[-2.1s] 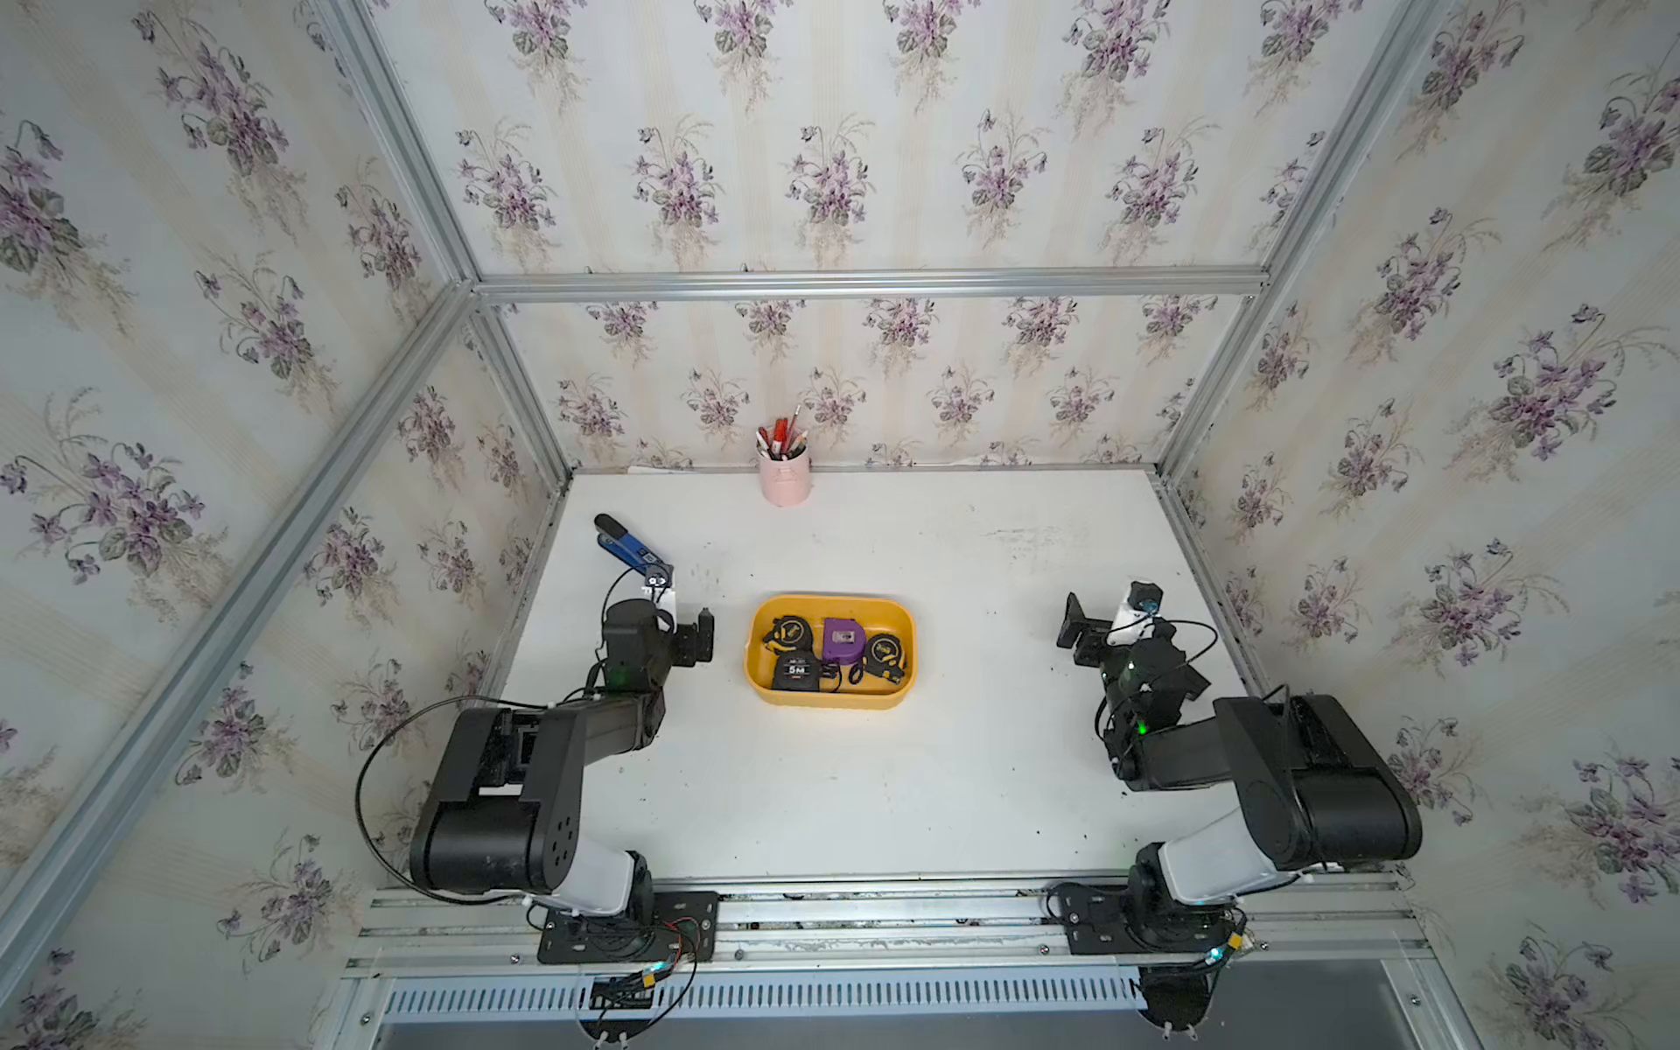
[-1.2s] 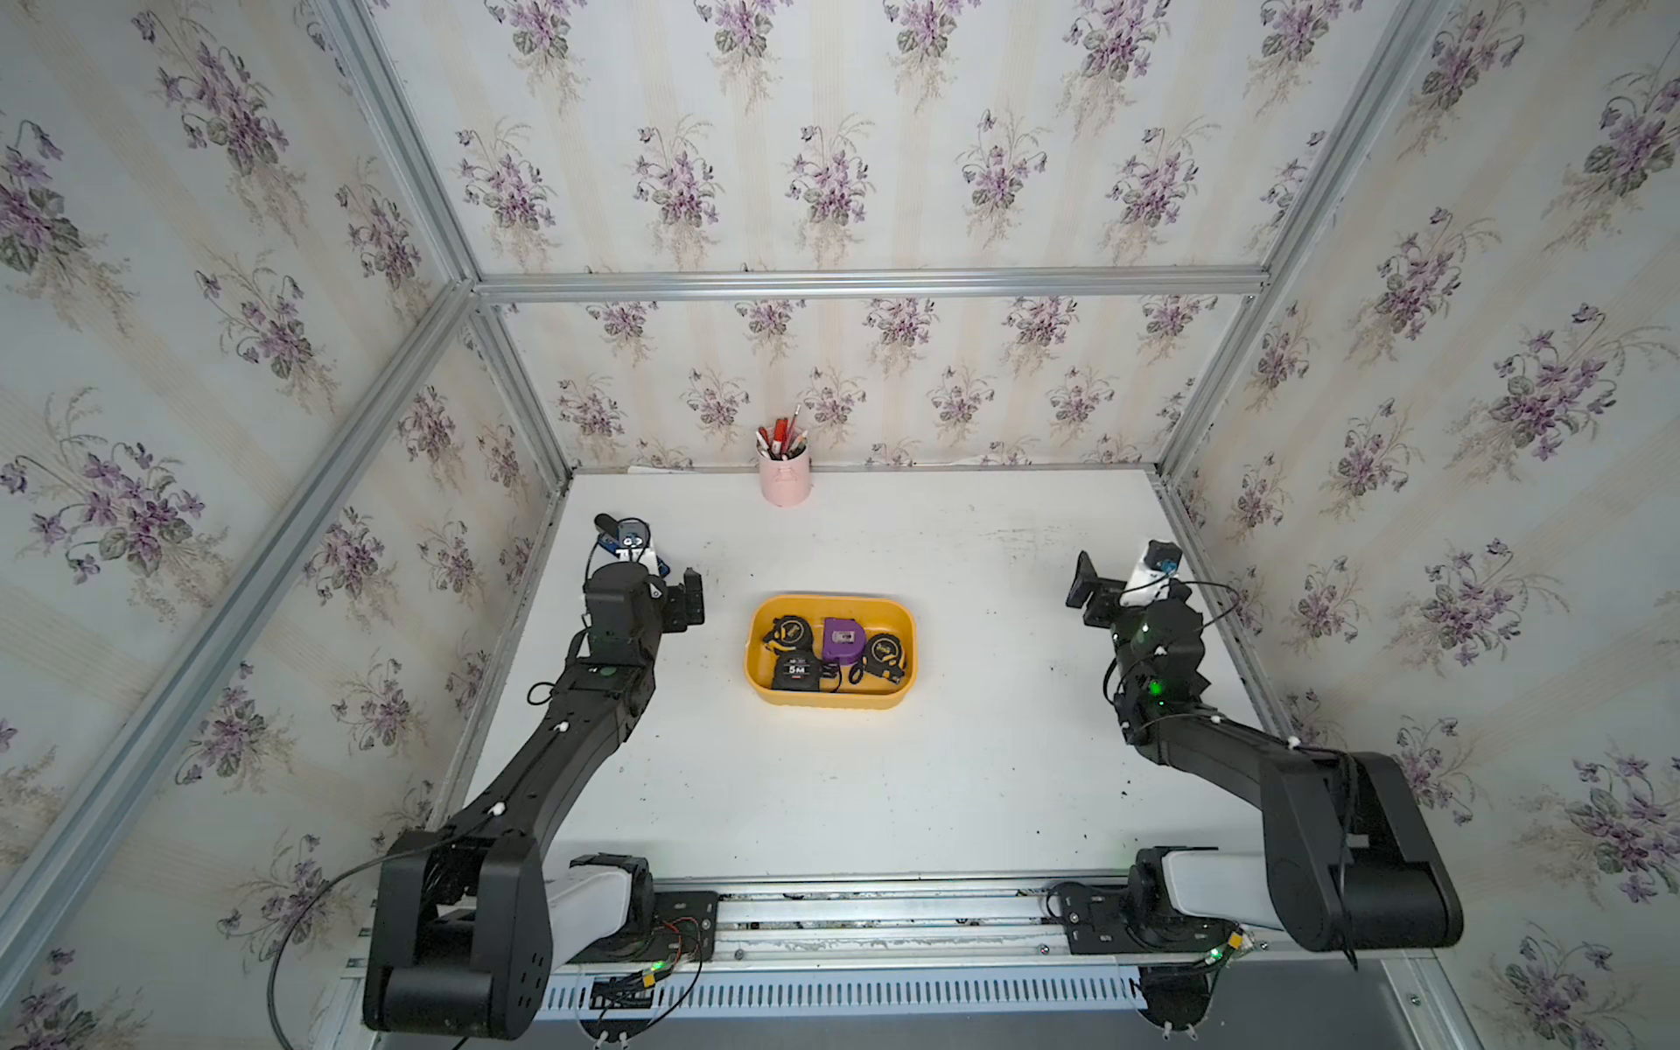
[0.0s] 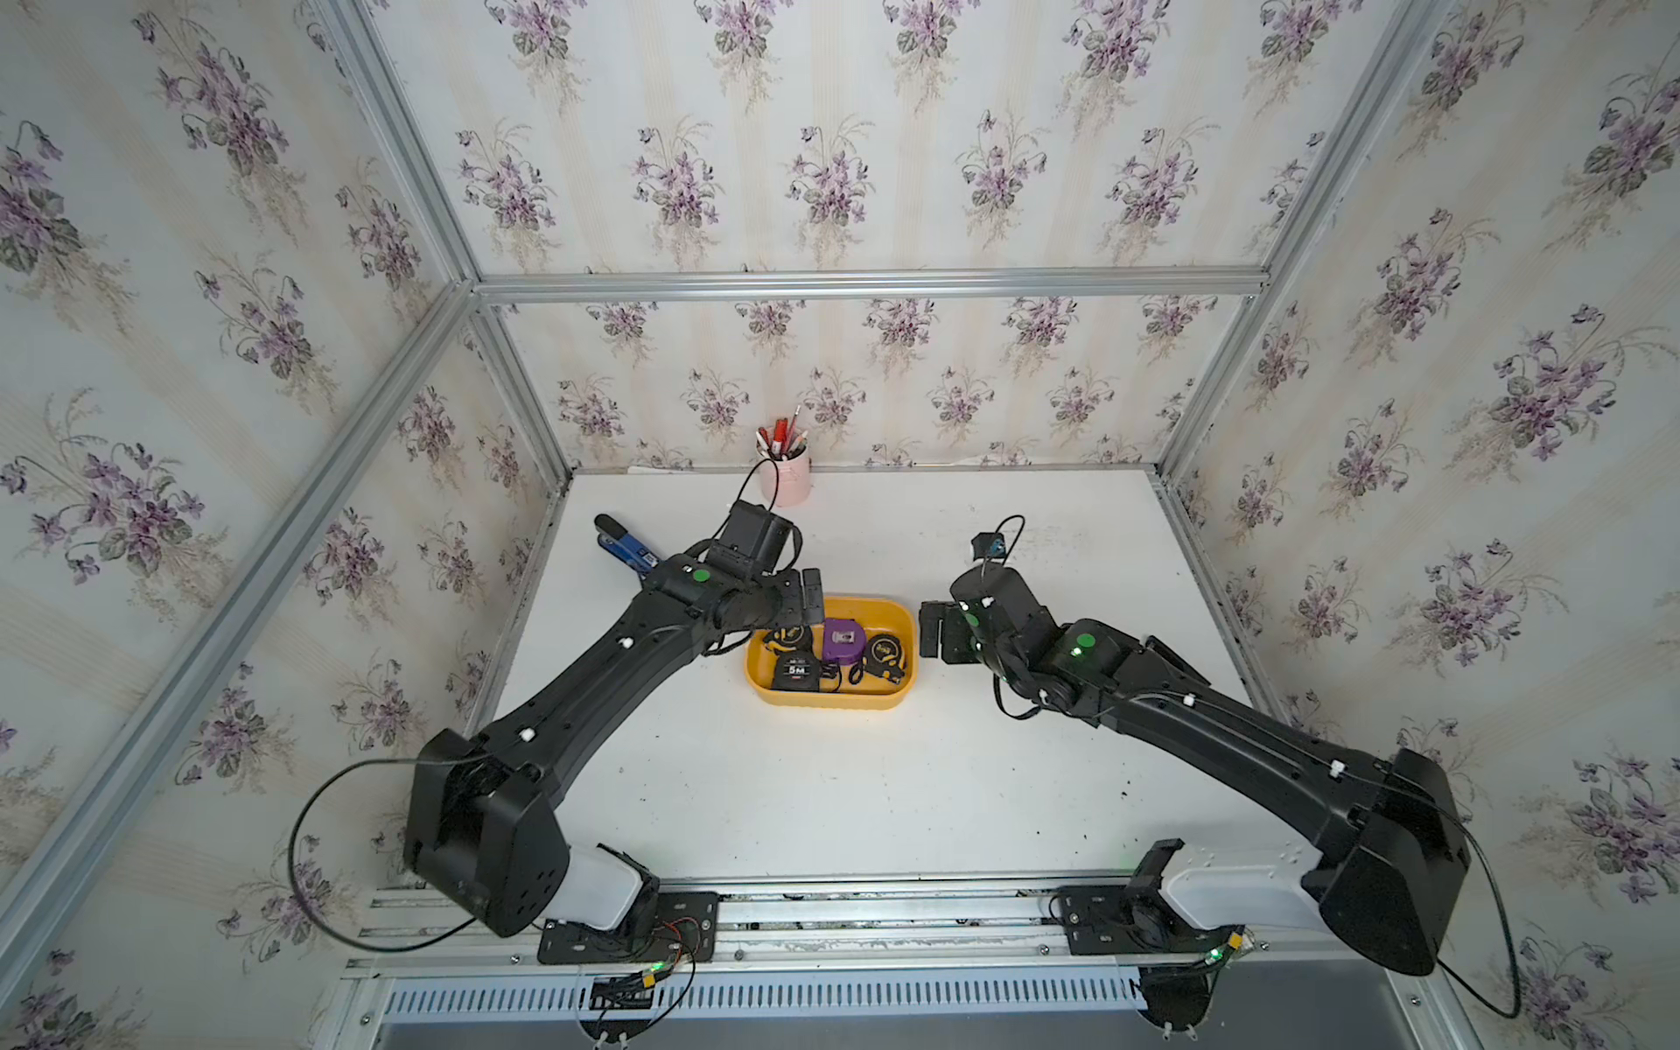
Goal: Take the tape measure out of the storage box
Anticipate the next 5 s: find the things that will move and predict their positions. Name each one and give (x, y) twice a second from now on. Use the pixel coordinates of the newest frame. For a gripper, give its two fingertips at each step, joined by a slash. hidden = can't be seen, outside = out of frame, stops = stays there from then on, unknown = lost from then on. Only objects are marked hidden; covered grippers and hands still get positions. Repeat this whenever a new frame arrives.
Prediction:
black tape measure: (795, 672) (795, 672) (795, 672) (797, 668) (799, 658) (804, 627) (838, 609) (877, 599) (890, 601) (918, 598) (974, 599)
robot's left gripper: (751, 608)/(818, 600) (776, 637)/(841, 637) (770, 670)/(834, 675) (771, 678)/(832, 687) (781, 671)/(823, 678) (786, 627)/(832, 629) (833, 624)/(873, 599) (871, 615)/(902, 576) (879, 620)/(909, 579) (885, 610)/(915, 570) (873, 613)/(921, 566)
robot's right gripper: (922, 613)/(991, 613) (956, 600)/(1030, 607) (962, 608)/(1035, 615) (966, 610)/(1039, 618) (968, 614)/(1040, 623) (942, 615)/(1007, 622) (916, 629)/(959, 626) (901, 628)/(939, 620) (879, 609)/(916, 599) (880, 597)/(895, 593) (959, 606)/(983, 606)

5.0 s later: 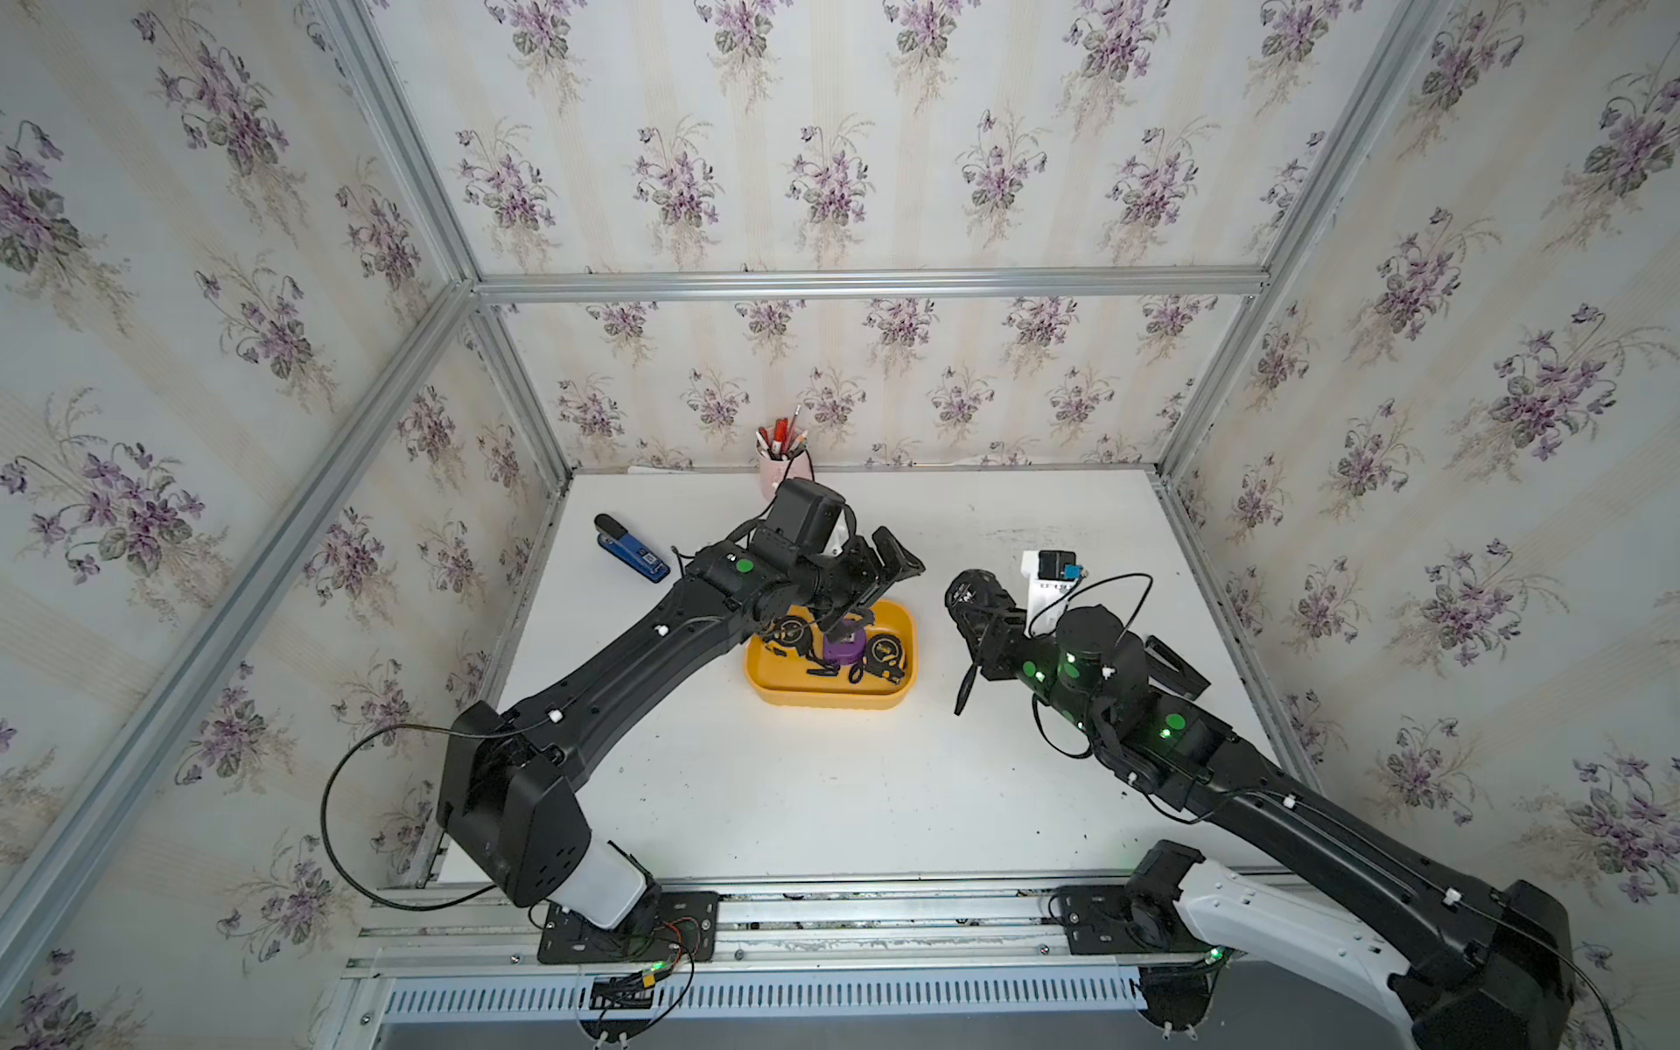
black tape measure: (974, 598) (1037, 638) (1008, 646) (1011, 664) (1011, 667) (1018, 682) stops
robot's left gripper: (873, 613)/(921, 566) (826, 613)/(891, 601) (813, 626)/(878, 631) (816, 629)/(881, 637) (818, 629)/(882, 641) (817, 631)/(881, 643) (805, 621)/(868, 641) (778, 618)/(838, 639) (771, 623)/(827, 646) (775, 625)/(826, 656) (776, 618)/(819, 659)
robot's right gripper: (959, 606)/(983, 606) (1020, 637)/(1041, 652) (995, 643)/(1011, 660) (1000, 660)/(1013, 680) (999, 662)/(1014, 687) (1006, 665)/(1034, 709) (1032, 639)/(1068, 685) (1042, 627)/(1080, 672) stops

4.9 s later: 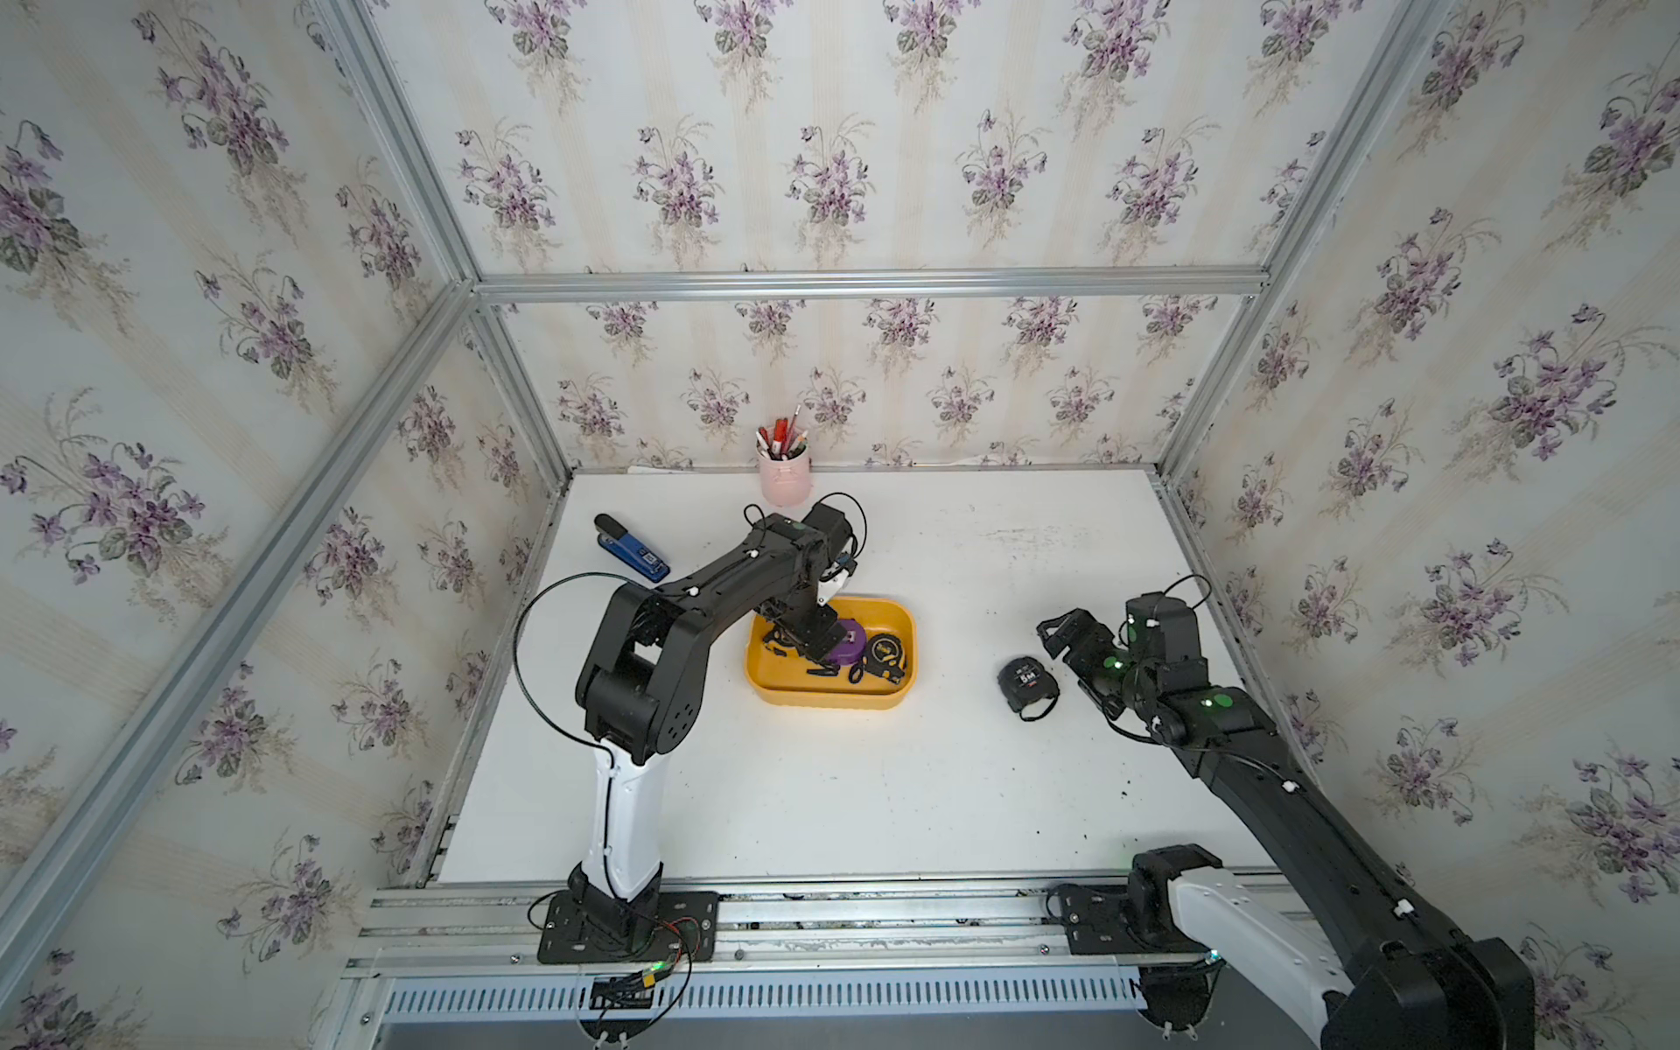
black and yellow tape measure: (790, 633) (790, 633) (793, 631) (795, 630) (793, 614) (827, 570) (875, 577) (896, 588) (914, 588) (963, 651) (1016, 738)
robot's left gripper: (775, 618)/(820, 657) (779, 623)/(817, 666) (785, 623)/(823, 665) (787, 632)/(813, 656) (776, 610)/(808, 633) (818, 578)/(861, 574) (873, 583)/(905, 553) (896, 604)/(925, 569) (891, 609)/(937, 553) (832, 599)/(890, 566) (794, 575)/(860, 579)
robot's right gripper: (1041, 627)/(1079, 670) (1041, 627)/(1079, 670) (1040, 627)/(1078, 670) (1039, 631)/(1076, 674) (1029, 627)/(1064, 667) (946, 613)/(973, 624) (897, 620)/(927, 612) (889, 600)/(921, 591) (907, 595)/(921, 593) (953, 655)/(972, 657) (1007, 733)/(1025, 745)

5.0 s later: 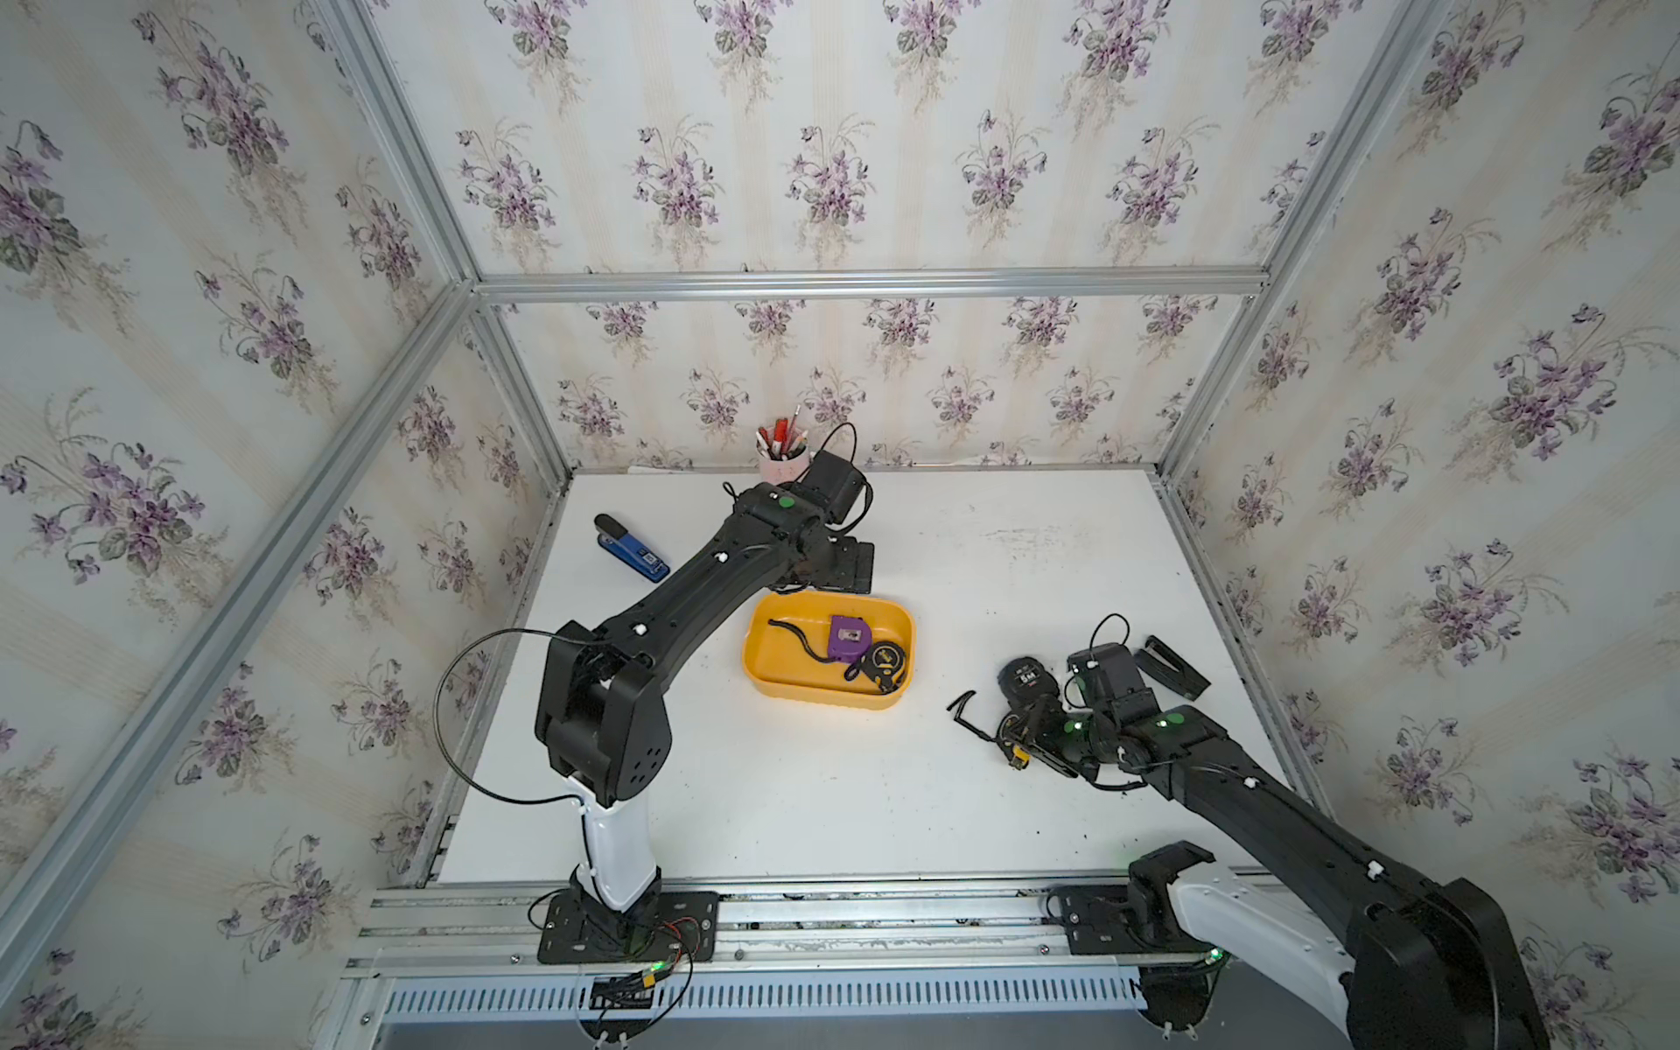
purple tape measure: (848, 638) (848, 638) (848, 638) (848, 638) (848, 638) (848, 638) (848, 638) (848, 638) (835, 617) (854, 596) (892, 583)
robot's left gripper: (794, 575)/(860, 579) (787, 580)/(849, 598) (796, 588)/(857, 609) (808, 596)/(868, 618) (818, 611)/(878, 630) (818, 621)/(879, 631) (815, 637)/(875, 643) (821, 640)/(874, 644) (819, 636)/(859, 637) (819, 588)/(865, 578) (881, 589)/(916, 558)
robot's right gripper: (1007, 733)/(1025, 745) (1005, 739)/(1022, 752) (1011, 741)/(1040, 764) (1023, 728)/(1073, 763) (1040, 688)/(1092, 723) (1041, 687)/(1092, 721) (1037, 684)/(1087, 718) (1037, 685)/(1087, 718) (1033, 678)/(1081, 711) (978, 629)/(1010, 642) (911, 626)/(943, 619)

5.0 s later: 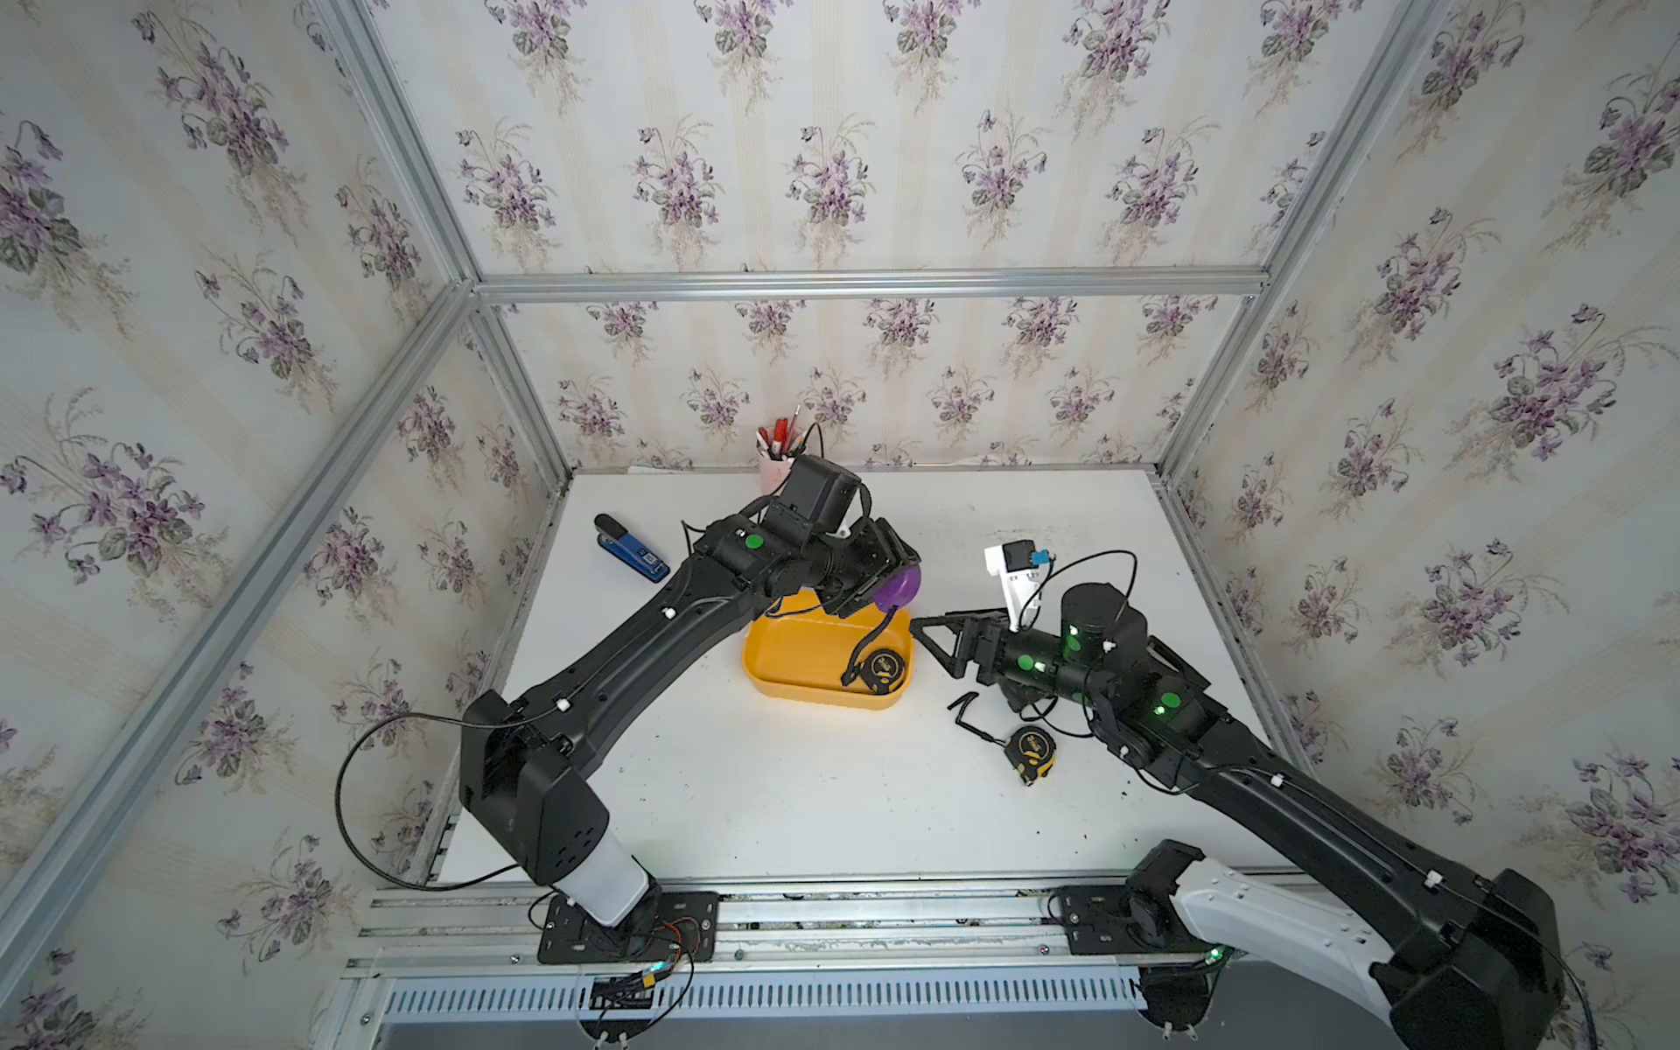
purple tape measure: (892, 583) (892, 593) (895, 595) (931, 615) (974, 640) hidden hidden hidden hidden hidden (987, 722)
robot's left gripper: (881, 589)/(916, 558) (881, 601)/(912, 564) (885, 600)/(914, 563) (870, 601)/(915, 547) (779, 567)/(833, 522) (758, 571)/(818, 533) (753, 580)/(812, 542) (753, 580)/(813, 541) (754, 577)/(814, 539) (752, 576)/(812, 539) (802, 608)/(867, 599)
robot's right gripper: (911, 626)/(943, 619) (893, 594)/(930, 588) (871, 587)/(900, 582) (903, 588)/(920, 587) (965, 669)/(989, 664) (972, 708)/(996, 701) (973, 718)/(995, 710) (980, 725)/(1001, 716) (968, 732)/(1005, 715) (942, 730)/(989, 707) (977, 653)/(1034, 657)

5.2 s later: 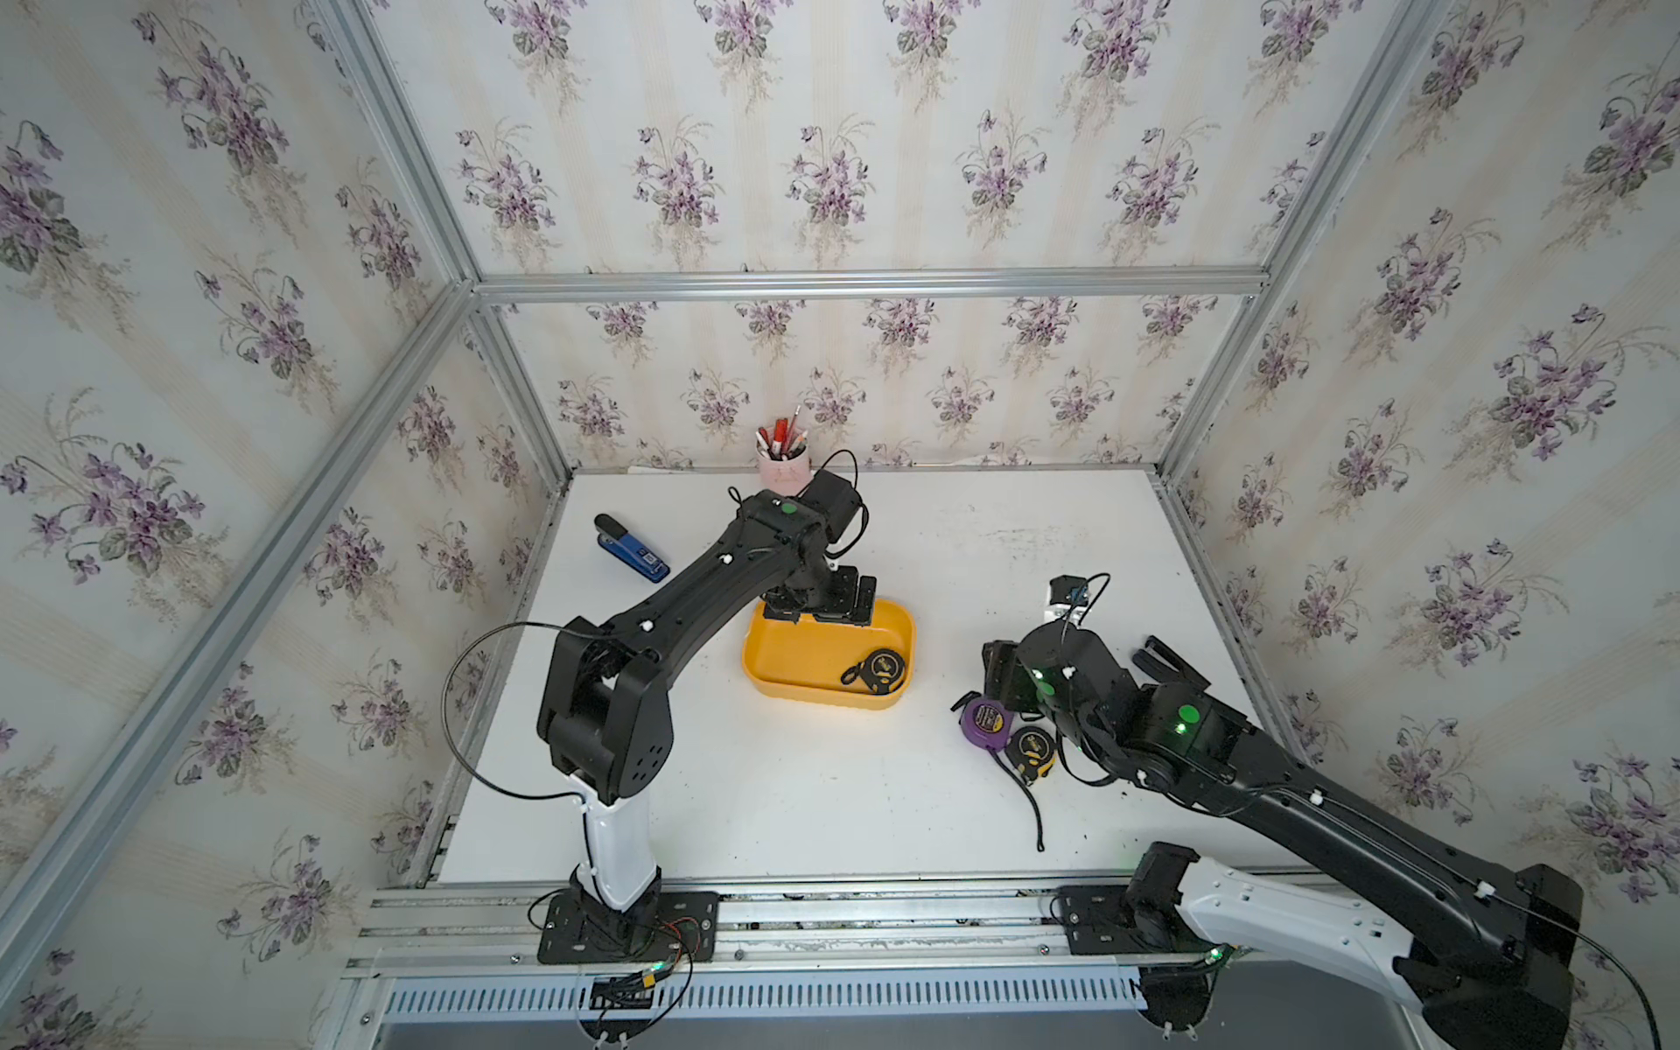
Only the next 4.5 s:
black and yellow tape measure: (882, 669) (882, 669) (882, 669) (877, 660) (872, 648) (875, 648) (872, 642) (857, 605) (853, 570) (878, 567)
robot's left gripper: (801, 617)/(867, 622) (818, 639)/(872, 672) (839, 641)/(885, 681) (849, 648)/(891, 689) (830, 624)/(873, 667) (841, 629)/(884, 670) (847, 636)/(877, 665) (834, 589)/(865, 616) (824, 576)/(870, 576) (869, 587)/(899, 551)
robot's right gripper: (986, 648)/(1043, 655) (1001, 653)/(1057, 663) (1002, 656)/(1058, 667) (1001, 653)/(1057, 664) (998, 654)/(1052, 666) (995, 652)/(1049, 663) (995, 652)/(1049, 662) (994, 652)/(1048, 662) (953, 644)/(998, 647) (912, 625)/(948, 621)

